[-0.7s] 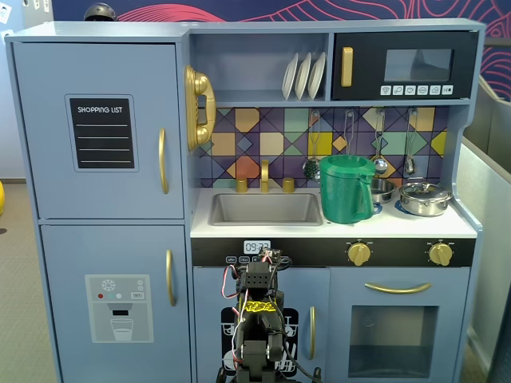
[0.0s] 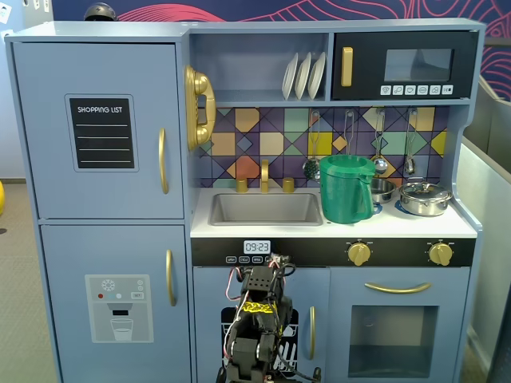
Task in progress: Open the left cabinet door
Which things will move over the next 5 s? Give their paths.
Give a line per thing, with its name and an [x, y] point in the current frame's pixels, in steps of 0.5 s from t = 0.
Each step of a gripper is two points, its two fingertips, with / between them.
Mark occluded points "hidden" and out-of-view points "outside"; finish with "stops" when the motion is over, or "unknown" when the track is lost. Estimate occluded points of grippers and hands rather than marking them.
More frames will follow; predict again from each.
blue cabinet door with shopping list: [102, 131] [102, 131] [102, 131] [102, 131] [102, 131] [102, 132] [99, 135] [94, 139] [93, 140] [90, 141] [79, 145]
black robot gripper: [257, 300]/[266, 301] [232, 260]/[242, 259] [207, 221]/[217, 218] [185, 192]/[196, 187] [165, 179]/[179, 173] [151, 176]/[167, 169] [133, 179]/[148, 170] [127, 184]/[137, 171] [152, 180]/[162, 166] [169, 180]/[178, 168] [132, 206]/[133, 181]

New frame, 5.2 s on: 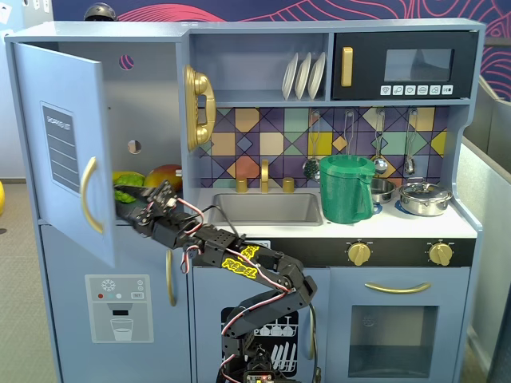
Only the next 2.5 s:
black robot gripper: [111, 207]/[113, 187] [162, 215]/[169, 205] [219, 251]/[227, 247] [247, 288]/[255, 287] [254, 297]/[262, 297] [254, 298]/[262, 298]

